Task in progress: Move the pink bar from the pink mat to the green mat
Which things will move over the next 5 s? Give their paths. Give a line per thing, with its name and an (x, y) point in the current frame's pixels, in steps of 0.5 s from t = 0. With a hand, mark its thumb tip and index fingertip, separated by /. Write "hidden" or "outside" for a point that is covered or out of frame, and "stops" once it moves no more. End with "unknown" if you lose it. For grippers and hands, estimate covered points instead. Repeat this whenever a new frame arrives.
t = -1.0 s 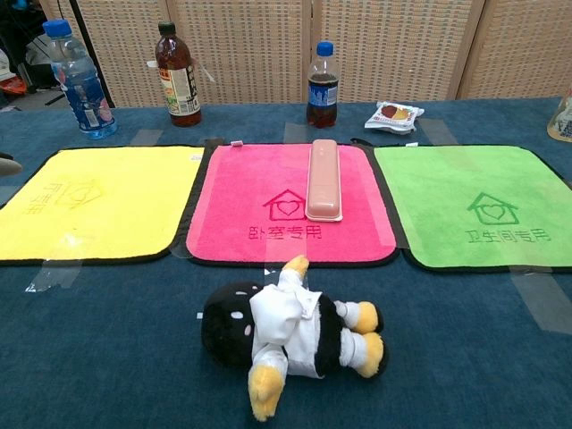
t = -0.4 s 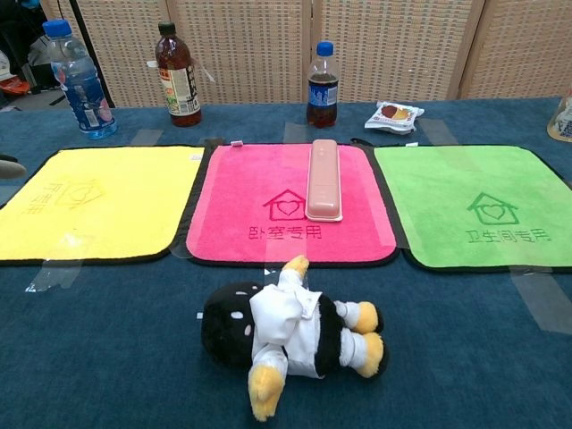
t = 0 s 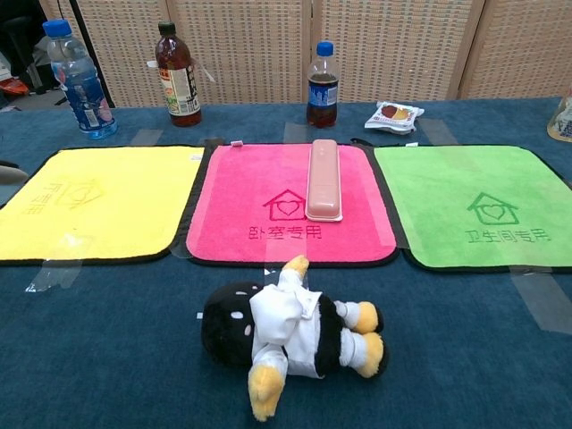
pink bar-shaped case: (324, 181) (324, 181) (324, 181) (324, 181) (324, 181) (324, 181) (324, 181) (324, 181) (324, 181) (331, 180) (362, 179)
right robot hand: outside outside (570, 165)/(551, 58) (486, 127)/(423, 34) (366, 105)/(307, 59) (319, 140)/(277, 127) (314, 168)/(280, 161) (309, 176)/(278, 170) (315, 178)/(286, 171) (336, 177)/(309, 169) (369, 176)/(343, 169)
left robot hand: (0, 223)/(28, 176) (0, 219)/(24, 173) (0, 213)/(18, 167) (0, 207)/(11, 160) (0, 209)/(8, 162) (0, 214)/(15, 167) (0, 223)/(25, 177) (0, 236)/(35, 189) (0, 244)/(41, 198) stops

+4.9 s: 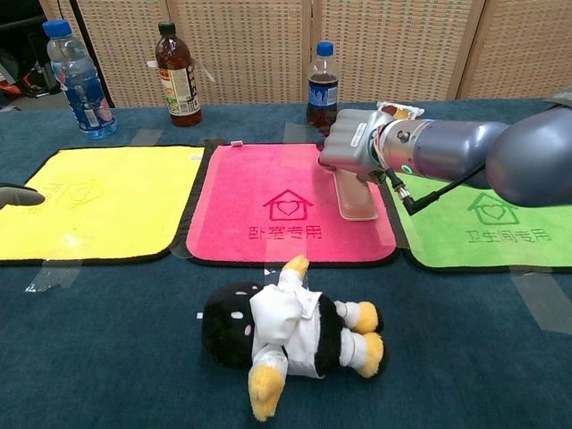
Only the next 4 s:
pink bar-shaped case: (352, 180) (388, 178) (417, 176) (443, 181) (454, 186) (460, 189) stops
right robot hand: (359, 176)/(333, 170) (397, 174)/(369, 167) (434, 166)/(406, 160) (466, 174)/(436, 166) (488, 174)/(457, 166) (482, 147)/(450, 139) (450, 90)/(413, 73) (531, 116)/(492, 59) outside
left robot hand: (0, 245)/(45, 198) (0, 244)/(47, 198) (0, 242)/(46, 196) (0, 238)/(44, 191) (0, 233)/(42, 186) (0, 227)/(37, 181) (0, 221)/(29, 175) (0, 214)/(26, 168) outside

